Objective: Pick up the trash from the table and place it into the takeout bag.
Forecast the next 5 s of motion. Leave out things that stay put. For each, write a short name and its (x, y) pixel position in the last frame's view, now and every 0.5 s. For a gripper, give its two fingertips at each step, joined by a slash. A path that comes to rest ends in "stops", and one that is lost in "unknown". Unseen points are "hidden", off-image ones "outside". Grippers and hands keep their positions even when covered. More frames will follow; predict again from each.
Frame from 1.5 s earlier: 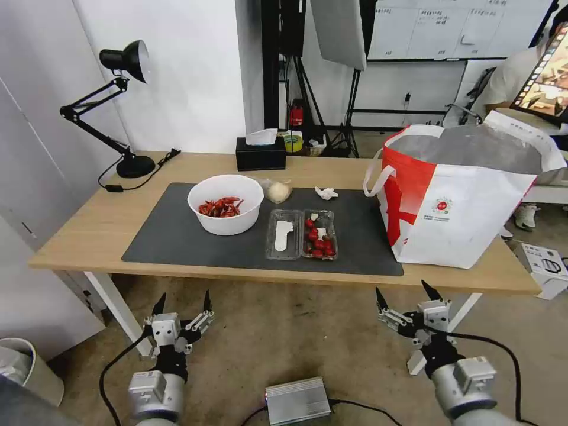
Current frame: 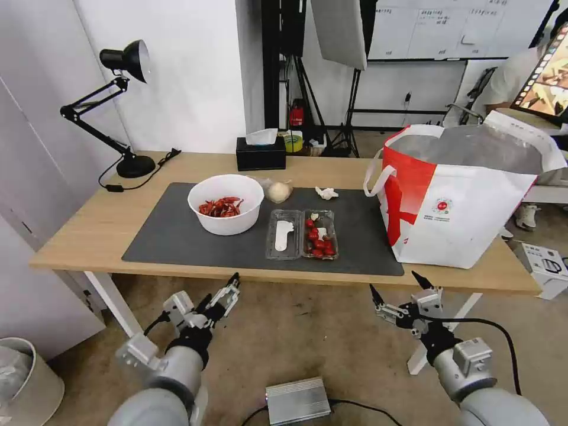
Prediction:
robot's left gripper: (207, 298)/(235, 275) (233, 294)/(257, 267) (248, 290)/(271, 264) (256, 270)/(281, 247) (277, 266)/(303, 242) (293, 267)/(319, 244) (303, 267)/(330, 246) (293, 262)/(320, 241) (294, 261)/(321, 240) (289, 259)/(315, 237) (284, 253)/(310, 231)
robot's right gripper: (414, 274)/(372, 287) (414, 275)/(372, 287) (414, 278)/(372, 290) (415, 280)/(372, 292) (416, 282)/(374, 294) (418, 284)/(376, 295) (419, 284)/(377, 294) (417, 284)/(375, 294) (417, 284)/(376, 294) (414, 286)/(373, 296) (410, 288)/(370, 298)

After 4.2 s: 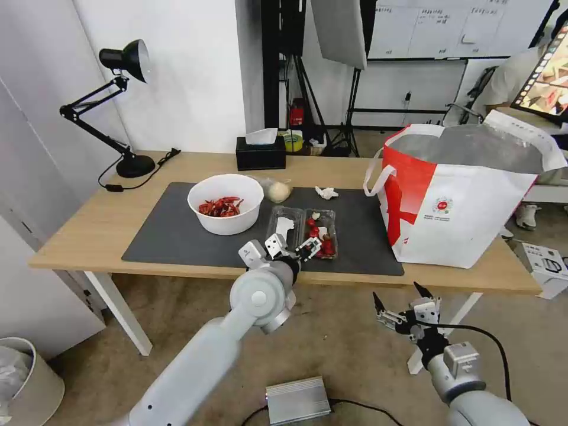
clear plastic cherry tomato box: (303, 233) (305, 231) (306, 229) (309, 228) (314, 227) (318, 228) stops
robot's left gripper: (293, 260)/(319, 238) (286, 257)/(313, 235) (284, 251)/(310, 228) (285, 240)/(311, 217) (292, 234)/(317, 210) (300, 233)/(327, 211) (307, 231)/(335, 209) (312, 220)/(336, 207) (316, 213)/(324, 212) (318, 230)/(318, 230) (323, 239)/(323, 239)
robot's right gripper: (416, 285)/(375, 295) (412, 287)/(371, 297) (409, 288)/(369, 298) (408, 288)/(368, 298) (409, 287)/(368, 297) (411, 286)/(370, 296) (412, 285)/(371, 295) (412, 283)/(371, 294) (410, 278)/(370, 287) (407, 260)/(372, 260) (399, 245)/(375, 229)

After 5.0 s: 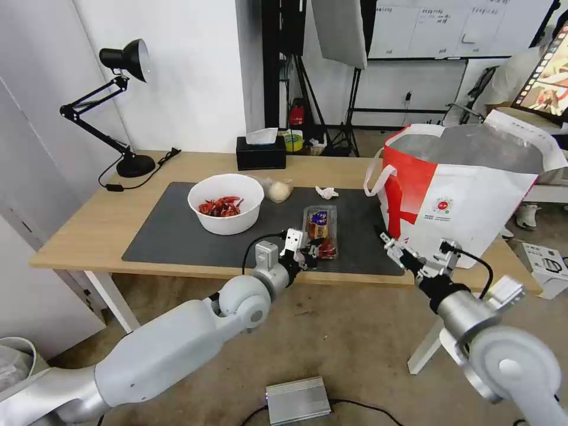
robot's right gripper: (399, 245)/(375, 229) (394, 230)/(377, 208) (371, 221)/(355, 198) (358, 225)/(339, 203) (350, 225)/(329, 203) (344, 225)/(323, 203) (341, 225)/(321, 204) (337, 229)/(316, 208) (336, 229)/(314, 208) (332, 227)/(316, 212) (328, 223)/(324, 220)

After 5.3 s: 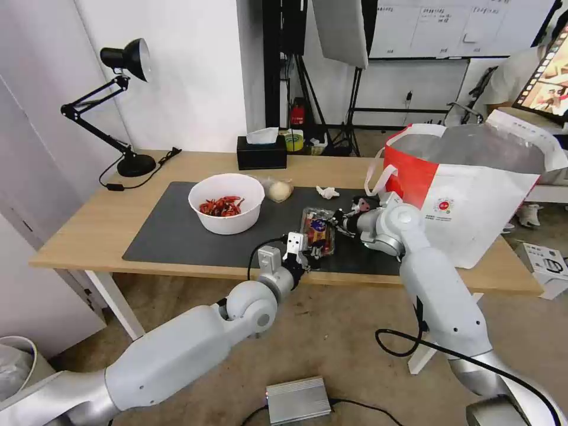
clear plastic cherry tomato box: (317, 232) (318, 232) (318, 232) (319, 228) (320, 219) (324, 203) (342, 174) (374, 146) (411, 119) (435, 103) (457, 96)
robot's left gripper: (324, 241)/(325, 241) (322, 237)/(322, 237) (306, 232)/(307, 232) (278, 230)/(278, 231) (260, 238)/(262, 238) (230, 242)/(251, 243) (224, 244)/(257, 244) (224, 247)/(258, 246) (225, 248)/(259, 247) stops
robot's right gripper: (327, 223)/(327, 223) (329, 223)/(329, 223) (329, 223)/(329, 223) (329, 221)/(329, 220) (329, 204)/(329, 204) (331, 190)/(331, 190) (351, 156)/(351, 156) (392, 130)/(392, 130) (428, 102)/(428, 102) (458, 86)/(458, 85) (482, 79)/(482, 79)

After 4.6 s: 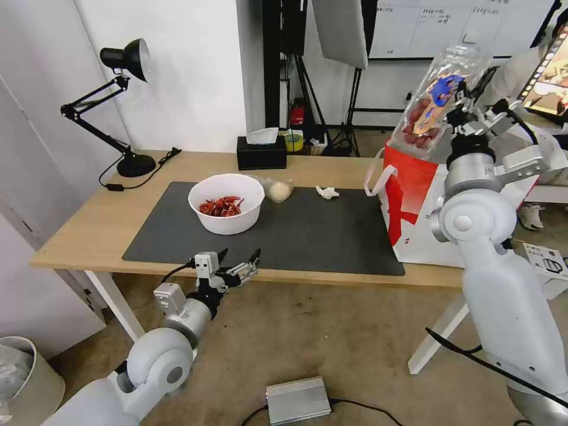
clear plastic cherry tomato box: (439, 101) (461, 95) (470, 111) (451, 138) hidden hidden hidden hidden hidden hidden hidden
robot's left gripper: (226, 251)/(260, 250) (226, 251)/(260, 250) (225, 251)/(260, 251) (224, 250)/(258, 250) (224, 249)/(259, 249) (224, 249)/(259, 249) (220, 248)/(255, 248) (214, 248)/(249, 249) (205, 252)/(241, 254) (203, 255)/(240, 258) (192, 258)/(229, 260)
robot's right gripper: (464, 84)/(464, 84) (487, 79)/(487, 79) (494, 93)/(494, 93) (491, 106)/(483, 100) (497, 115)/(474, 93) (467, 110)/(442, 83) (409, 152)/(375, 152) (394, 215)/(358, 224) (390, 236)/(354, 243) (395, 272)/(360, 277) (394, 275)/(359, 279)

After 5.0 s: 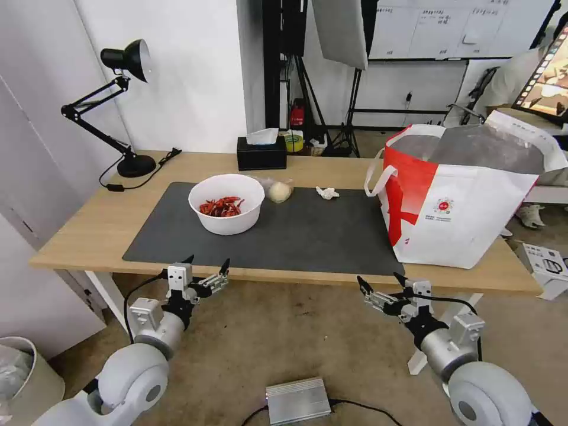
robot's right gripper: (394, 275)/(359, 279) (390, 266)/(354, 271) (373, 245)/(340, 252) (365, 205)/(332, 212) (353, 194)/(320, 198) (347, 180)/(315, 184) (347, 182)/(316, 185) (343, 184)/(313, 187) (349, 190)/(319, 191) (348, 190)/(324, 190) (339, 191)/(331, 191)

